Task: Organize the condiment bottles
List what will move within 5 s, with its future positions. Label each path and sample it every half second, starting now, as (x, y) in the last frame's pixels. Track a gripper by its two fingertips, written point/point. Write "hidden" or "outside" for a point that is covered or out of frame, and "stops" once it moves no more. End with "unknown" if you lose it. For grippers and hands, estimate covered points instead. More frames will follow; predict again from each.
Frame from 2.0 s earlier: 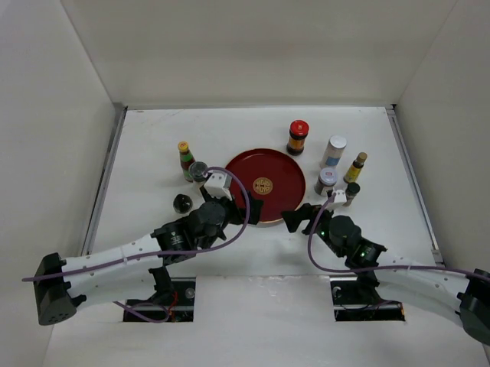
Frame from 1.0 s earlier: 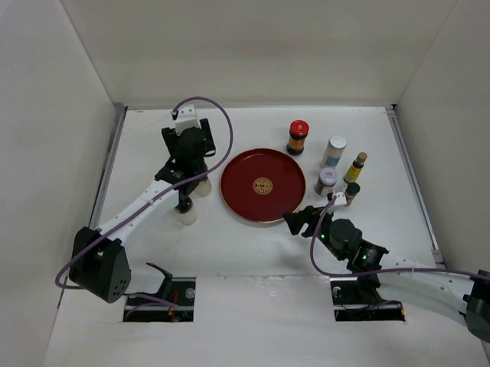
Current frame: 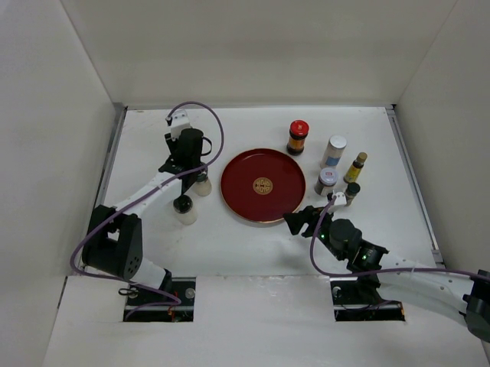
green-label sauce bottle with yellow cap: hidden hidden (212, 129) hidden hidden (255, 152) stops
glass grinder with grey top: (201, 179) (201, 179) (201, 179) (201, 179) (201, 179) (201, 179) hidden hidden hidden hidden (240, 172)
robot's left gripper: (178, 147)/(186, 145) (178, 135)/(186, 132) (225, 117)/(235, 116) (248, 133)/(257, 134) (243, 139)/(261, 140) (209, 141)/(236, 138) (185, 179)/(210, 175) (188, 172)/(204, 169) (202, 159)/(220, 157) (229, 164)/(246, 164) (228, 161)/(253, 161)

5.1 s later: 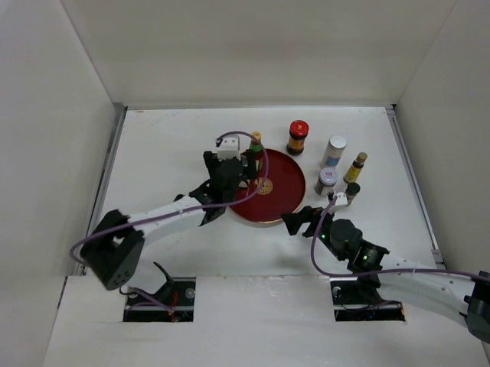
white shaker with black cap: (185, 209) hidden hidden hidden hidden hidden (243, 196) stops
dark sauce jar with red lid: (297, 138) (297, 138) (297, 138) (297, 138) (297, 138) (297, 138) (297, 138) (297, 138) (297, 138) (295, 136) (283, 143)
robot's left gripper: (222, 160)/(249, 159) (169, 186)/(198, 178) (170, 206)/(191, 200) (192, 189)/(210, 186) (235, 186)/(252, 188) (234, 187)/(254, 190) (203, 176)/(229, 173) (191, 187)/(215, 179) stops
robot's right gripper: (282, 214)/(301, 211) (282, 214)/(301, 211) (282, 214)/(301, 211) (282, 214)/(301, 211) (290, 211)/(295, 211) (293, 188)/(307, 188) (300, 126)/(325, 131) (292, 123)/(316, 126) (288, 130)/(311, 131) (295, 129)/(313, 131) (268, 141)/(286, 140)

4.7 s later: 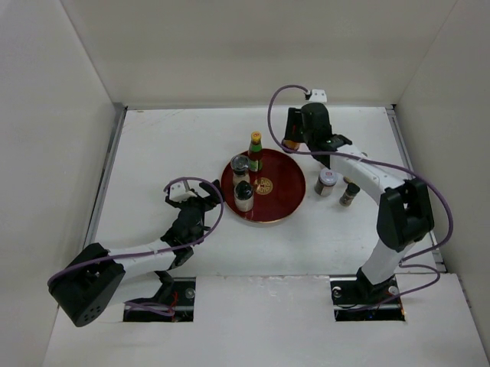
dark sauce jar with red lid: (293, 135) (274, 150) stops
tall white canister with blue label: hidden (333, 152) (333, 152) (333, 152) (331, 151) (318, 144) (279, 167) (267, 175) stops
robot's right gripper: (288, 128)/(307, 129) (268, 145)/(286, 144) (265, 141)/(289, 140) (318, 125)/(344, 132) (324, 139)/(349, 145) (321, 136)/(339, 139) (268, 157)/(286, 155) (255, 165)/(278, 161) (310, 149)/(336, 155) (317, 170)/(342, 177) (322, 169)/(341, 173)

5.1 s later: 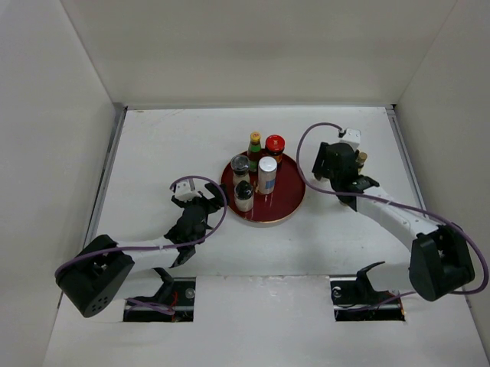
short jar with white lid: (322, 171) (294, 171) stops
small spice jar with black cap: hidden (350, 194) (350, 194) (350, 194) (347, 192) (324, 186) (279, 196) (266, 199) stops
robot's right gripper: (318, 160)/(337, 164) (287, 163)/(305, 164) (293, 147)/(317, 151) (349, 174)/(372, 189) (345, 183)/(359, 190) (319, 170)/(332, 174) (259, 191)/(272, 189) (257, 189)/(279, 187) (342, 143)/(365, 154) (353, 146)/(373, 154) (355, 150)/(367, 155)

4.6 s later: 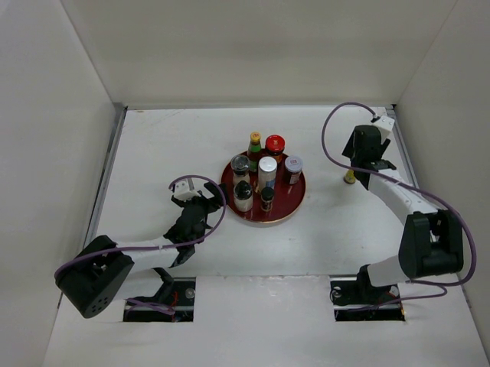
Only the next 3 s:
small yellow-label bottle: (355, 168) (355, 170) (341, 173) (293, 182) (285, 186) stops
robot's left gripper: (200, 190)/(223, 183) (200, 190)/(223, 183) (200, 190)/(223, 183) (195, 187)/(217, 178) (193, 190)/(215, 180) (186, 187)/(209, 175) (181, 191)/(205, 179)
robot's right gripper: (354, 147)/(370, 154) (357, 152)/(365, 155) (346, 153)/(355, 156) (290, 169)/(299, 169) (277, 166)/(300, 166) (331, 162)/(353, 173) (331, 168)/(351, 182)

